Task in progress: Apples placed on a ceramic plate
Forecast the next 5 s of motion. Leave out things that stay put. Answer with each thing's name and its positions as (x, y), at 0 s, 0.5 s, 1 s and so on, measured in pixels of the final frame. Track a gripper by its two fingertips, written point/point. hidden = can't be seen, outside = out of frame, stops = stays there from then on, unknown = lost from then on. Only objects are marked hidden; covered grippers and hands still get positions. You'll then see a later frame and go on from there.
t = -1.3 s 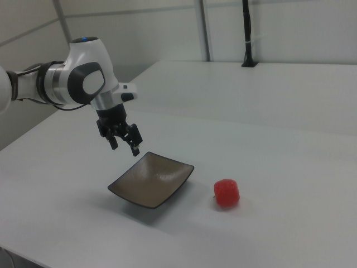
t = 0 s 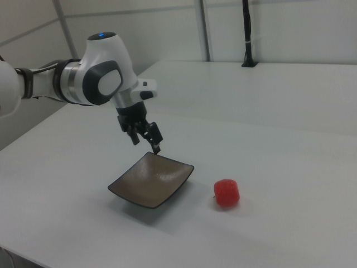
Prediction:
red apple: (226, 193) (226, 193) (226, 193) (226, 193) (226, 193) (228, 194) (219, 181) (200, 157) (182, 153) (164, 166) (146, 178)
gripper: (157, 152)/(138, 144) (192, 155)/(178, 141) (208, 178)/(203, 158) (219, 193)/(215, 172) (227, 200)/(222, 179) (231, 204)/(226, 188) (233, 196)/(228, 180) (219, 167)/(213, 153) (171, 153)/(165, 142) (153, 164)/(146, 155) (151, 166)/(142, 154)

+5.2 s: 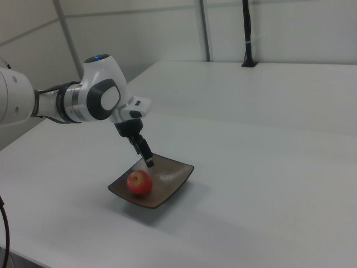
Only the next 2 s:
red apple: (139, 183) (150, 181) (155, 181) (154, 182) (152, 183)
gripper: (151, 166)/(141, 154) (152, 165)/(139, 155) (147, 159)/(127, 155) (151, 151)/(128, 147) (150, 149)/(128, 143)

